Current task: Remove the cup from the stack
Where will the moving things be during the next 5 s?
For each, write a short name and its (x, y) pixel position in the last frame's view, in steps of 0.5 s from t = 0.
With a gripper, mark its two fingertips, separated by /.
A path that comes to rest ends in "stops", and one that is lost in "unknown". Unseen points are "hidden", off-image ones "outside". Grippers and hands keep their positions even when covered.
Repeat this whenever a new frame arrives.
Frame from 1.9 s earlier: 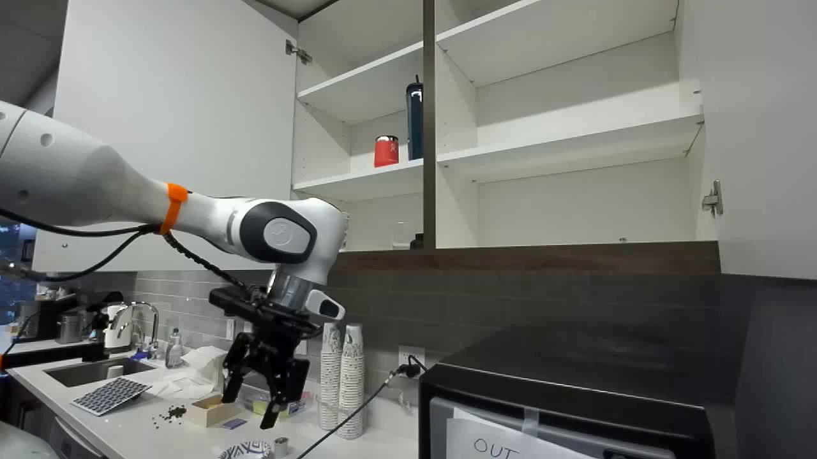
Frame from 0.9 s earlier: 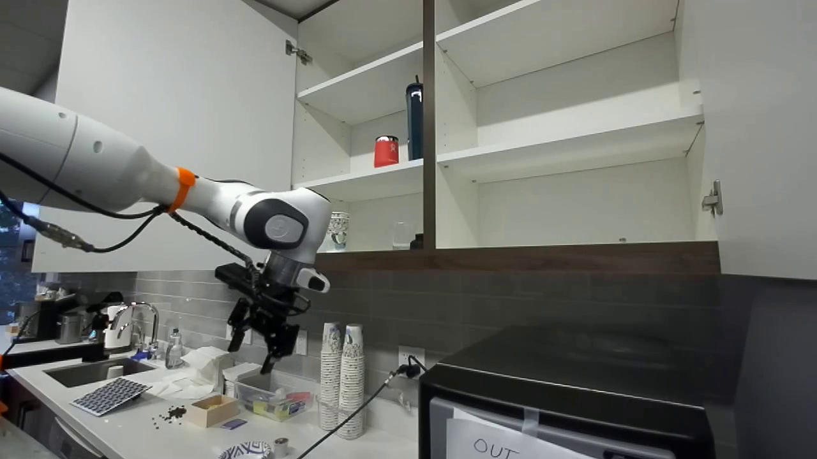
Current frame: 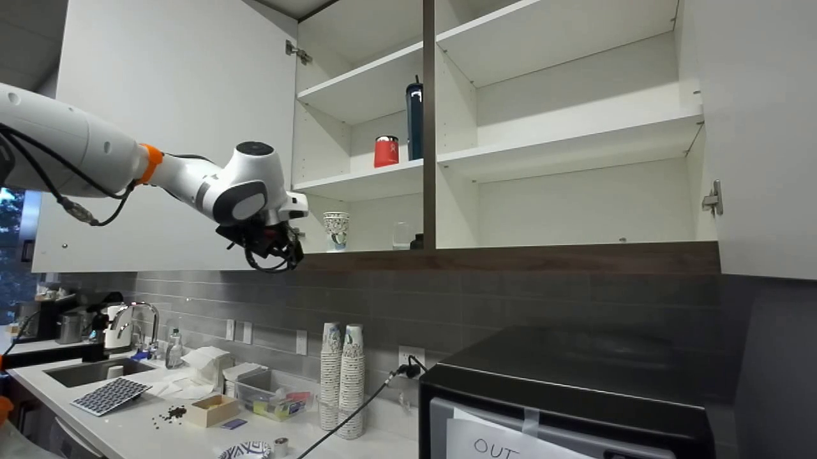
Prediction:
gripper: (294, 268)/(269, 255) (293, 247)/(269, 237) (299, 242)/(277, 230) (318, 221)/(298, 209) (324, 217)/(303, 209) (332, 212)/(313, 206) (338, 213)/(320, 209) (337, 212)/(321, 209) (340, 214)/(327, 210) stops

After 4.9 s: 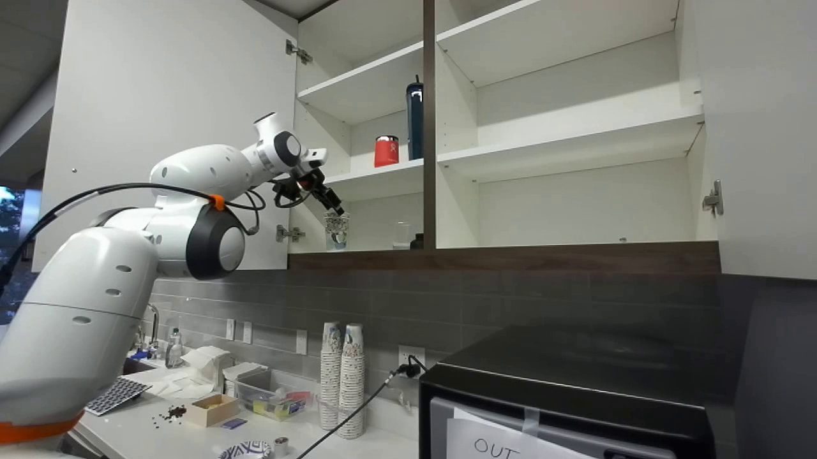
patterned paper cup: (336, 231) (336, 231) (333, 229) (334, 226) (329, 221) (327, 216) (327, 209) (326, 207) stops

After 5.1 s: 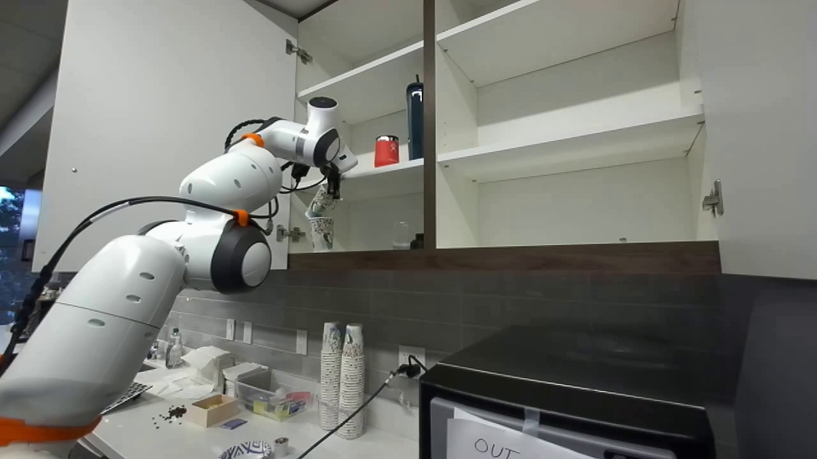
patterned paper cup: (322, 201) (323, 200) (324, 200) (325, 200) (327, 199) (335, 200) (361, 211) (360, 210) (356, 212) (354, 218) (350, 224)
gripper: (338, 200)/(338, 199) (340, 200)/(340, 199) (341, 204)/(341, 204) (342, 205)/(343, 204) (344, 204)/(344, 204) (350, 207)/(350, 207) (376, 219)/(377, 219) (371, 214)/(371, 213) (370, 210)/(370, 210) (366, 211)/(366, 210) (362, 213)/(362, 213)

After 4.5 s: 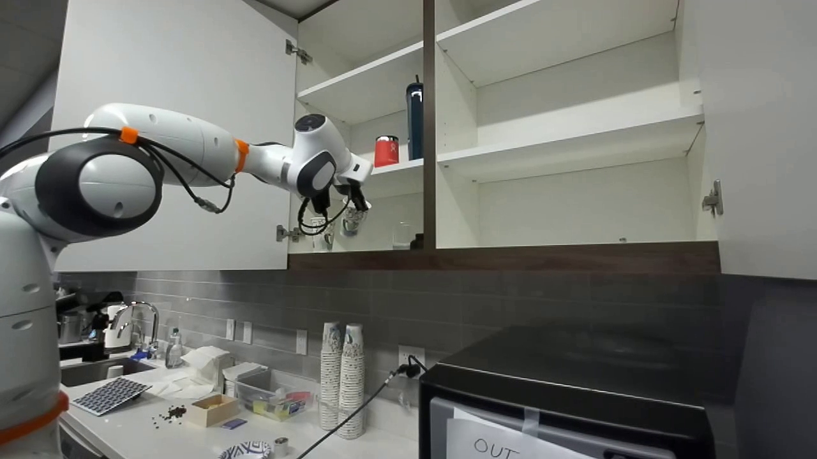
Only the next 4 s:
gripper: (366, 211)/(365, 211) (362, 213)/(362, 213) (357, 216)/(357, 215) (358, 216)/(358, 216) (362, 217)/(361, 216) (369, 218)/(359, 215) (368, 216)/(352, 209) (357, 215)/(339, 206) (350, 203)/(326, 195)

